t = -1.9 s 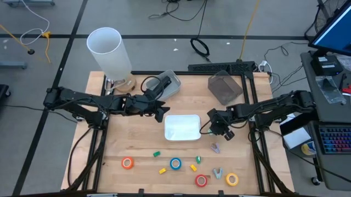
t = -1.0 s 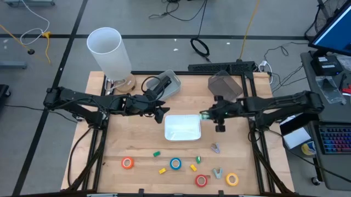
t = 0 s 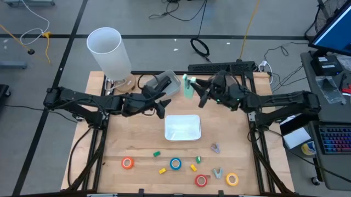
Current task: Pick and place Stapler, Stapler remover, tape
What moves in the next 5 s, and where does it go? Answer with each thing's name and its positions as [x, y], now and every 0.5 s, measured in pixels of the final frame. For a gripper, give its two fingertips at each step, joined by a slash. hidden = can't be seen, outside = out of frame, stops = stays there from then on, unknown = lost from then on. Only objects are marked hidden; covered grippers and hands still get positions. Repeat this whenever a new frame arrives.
mint green stapler: [189, 86] [183, 74] [180, 72] [180, 69] [179, 69] [176, 71] [174, 69] [173, 69] [171, 75] [168, 78] [166, 77]
robot's left gripper: [166, 93]/[171, 99] [161, 85]/[169, 92] [168, 85]/[175, 92] [169, 83]/[176, 90] [168, 83]/[174, 90] [166, 83]/[171, 89] [166, 81]/[169, 87] [166, 80]/[170, 86] [167, 79]/[170, 85] [167, 76]/[170, 82] [165, 78]/[167, 81]
robot's right gripper: [192, 82]/[194, 79] [188, 69]/[190, 69] [187, 68]/[188, 69] [188, 65]/[189, 66] [187, 64]/[187, 65] [184, 65]/[183, 67] [180, 60]/[181, 61] [179, 63]/[180, 63] [175, 66]/[176, 67] [173, 73]/[173, 74] [173, 73]/[174, 75]

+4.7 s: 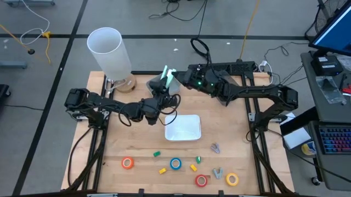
mint green stapler: [167, 78] [165, 76] [162, 73] [162, 71] [169, 82] [168, 87] stops
robot's left gripper: [166, 77]/[168, 81] [164, 76]/[166, 79] [161, 70]/[163, 73] [161, 66]/[164, 69] [167, 78]/[171, 81] [166, 80]/[169, 82] [169, 82]/[172, 84] [168, 84]/[171, 87] [169, 81]/[172, 83] [168, 81]/[174, 85] [166, 82]/[171, 87]
robot's right gripper: [173, 73]/[173, 74] [172, 74]/[174, 75] [173, 72]/[176, 71] [184, 75]/[189, 73] [200, 73]/[205, 67] [203, 72]/[207, 67] [203, 73]/[207, 67] [202, 78]/[204, 72] stops

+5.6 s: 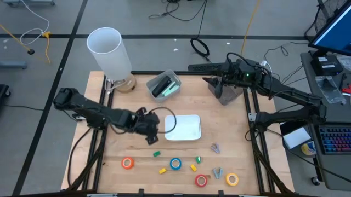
small green staple remover: [157, 154] [157, 154] [157, 154] hidden hidden hidden hidden hidden hidden [158, 112] [162, 83]
robot's left gripper: [155, 121]/[158, 129] [159, 135]/[161, 143] [159, 138]/[162, 145] [160, 148]/[164, 154] [157, 148]/[160, 154] [153, 149]/[156, 156] [154, 148]/[157, 155] [154, 148]/[157, 155] [155, 148]/[157, 150] [158, 109]/[160, 111] [162, 80]/[164, 81]
robot's right gripper: [203, 78]/[206, 72] [203, 78]/[206, 72] [214, 81]/[216, 75] [219, 91]/[221, 86] [221, 93]/[222, 89] [220, 94]/[222, 90] [220, 94]/[222, 90] [220, 94]/[222, 90] [220, 94]/[222, 90] [222, 91]/[224, 87] [222, 91]/[224, 87]

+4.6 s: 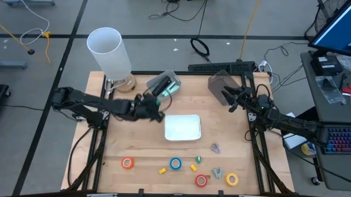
small green staple remover: [158, 102] [163, 78] hidden hidden hidden hidden hidden [153, 87] stops
robot's left gripper: [158, 101]/[160, 103] [165, 78]/[167, 79] [172, 81]/[174, 82] [160, 83]/[162, 84] [152, 83]/[154, 85] [151, 83]/[155, 85] [153, 85]/[159, 88] [161, 110]/[164, 116] [161, 139]/[162, 146] [163, 163]/[164, 170] [162, 169]/[164, 176]

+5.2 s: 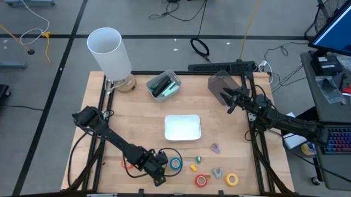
robot's left gripper: [162, 167]/[164, 173] [164, 171]/[166, 177] [163, 173]/[165, 180] [164, 173]/[165, 178] [165, 170]/[165, 172] [152, 158]/[153, 160] [154, 135]/[156, 136] [159, 100]/[161, 101] [167, 76]/[169, 77] [171, 78]/[172, 79] [170, 81]/[171, 82]

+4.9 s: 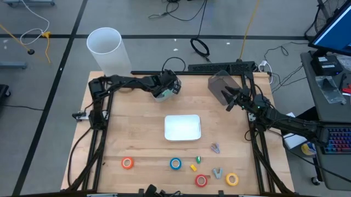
robot's left gripper: [170, 81]/[172, 81] [169, 80]/[172, 82] [170, 75]/[176, 79] [178, 90]/[182, 94] [183, 112]/[186, 117] [184, 110]/[187, 115] [167, 108]/[168, 113] [146, 116]/[145, 121] [139, 121]/[138, 125] stops
robot's right gripper: [222, 91]/[225, 87] [222, 90]/[225, 87] [222, 90]/[225, 87] [222, 90]/[225, 87] [222, 90]/[225, 87] [222, 90]/[225, 87] [223, 96]/[223, 91] [222, 101]/[222, 95] [211, 113]/[210, 106] [207, 134]/[207, 128] [206, 153]/[206, 148]

